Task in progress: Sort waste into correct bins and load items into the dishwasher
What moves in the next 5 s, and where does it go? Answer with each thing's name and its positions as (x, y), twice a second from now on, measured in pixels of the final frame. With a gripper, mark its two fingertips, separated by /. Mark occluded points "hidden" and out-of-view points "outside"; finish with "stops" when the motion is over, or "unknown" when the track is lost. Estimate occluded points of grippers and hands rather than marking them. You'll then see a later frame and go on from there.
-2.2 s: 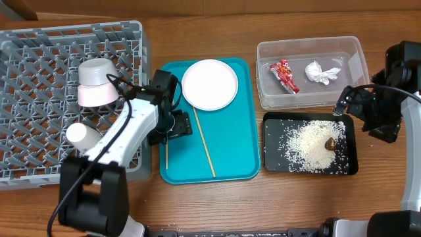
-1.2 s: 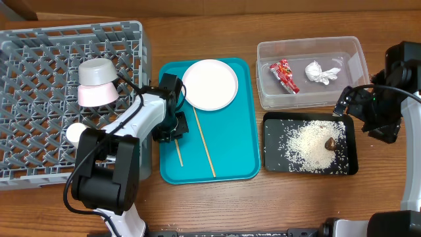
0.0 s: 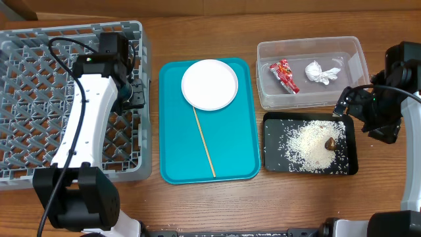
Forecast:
wooden chopstick: (203, 137) (203, 137) (203, 137) (203, 137) (203, 137) (184, 117) (165, 97) (128, 90) (131, 103) stops
white round plate: (209, 85) (209, 85) (209, 85) (209, 85) (209, 85) (209, 85) (209, 85) (209, 85) (209, 85) (209, 85) (196, 101)
robot's left gripper: (122, 105)/(137, 103) (160, 108)/(178, 107) (196, 137)/(215, 133) (189, 147)/(207, 142) (193, 151)/(209, 149) (187, 150)/(188, 150) (166, 112)/(166, 112) (130, 105)/(130, 105) (147, 86)/(164, 86) (215, 99)/(231, 110) (216, 119)/(218, 121)

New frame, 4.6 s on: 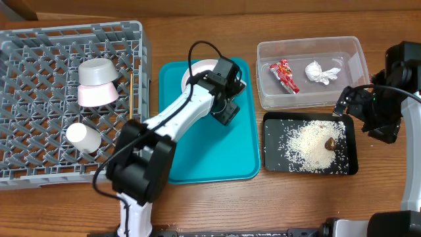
white round plate: (209, 85) (193, 105) (193, 84) (158, 78) (137, 78) (135, 85) stops
robot's left gripper: (215, 103)/(230, 115) (216, 121)/(216, 121) (216, 91)/(216, 91) (162, 66)/(162, 66) (137, 77)/(148, 70) (107, 92)/(134, 80) (87, 126)/(123, 113) (88, 153)/(129, 147) (91, 164)/(133, 159) (94, 169)/(135, 163) (94, 169)/(135, 163)
robot's right gripper: (334, 115)/(368, 133) (334, 115)/(368, 133) (334, 115)/(368, 133) (334, 115)/(368, 133) (334, 115)/(368, 133) (323, 106)/(357, 120) (284, 86)/(317, 89) (304, 109)/(341, 112) (322, 145)/(360, 150) (323, 145)/(362, 151) (324, 137)/(361, 139)

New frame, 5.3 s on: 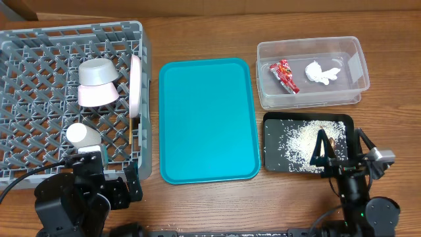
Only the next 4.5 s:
robot's left gripper: (94, 169)/(135, 163) (94, 169)/(135, 163) (94, 169)/(135, 163) (94, 169)/(135, 163) (116, 145)/(154, 149) (123, 131)/(160, 137) (129, 137)/(163, 142) stops
robot's right gripper: (321, 130)/(355, 129) (312, 132)/(344, 134) stops

